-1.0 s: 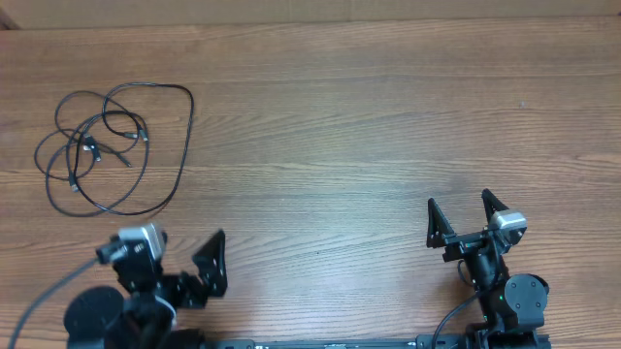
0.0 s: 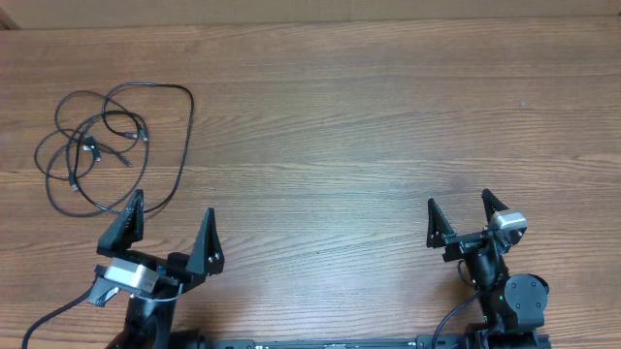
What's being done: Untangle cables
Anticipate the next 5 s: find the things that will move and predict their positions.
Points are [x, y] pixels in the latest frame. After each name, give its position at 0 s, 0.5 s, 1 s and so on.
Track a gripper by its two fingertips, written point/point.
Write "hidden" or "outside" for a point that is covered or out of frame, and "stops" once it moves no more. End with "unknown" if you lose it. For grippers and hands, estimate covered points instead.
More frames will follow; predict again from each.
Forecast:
robot's left gripper: [144, 189]/[207, 206] [174, 191]/[224, 200] [186, 203]/[232, 208] [186, 203]/[232, 208] [158, 206]/[210, 203] stops

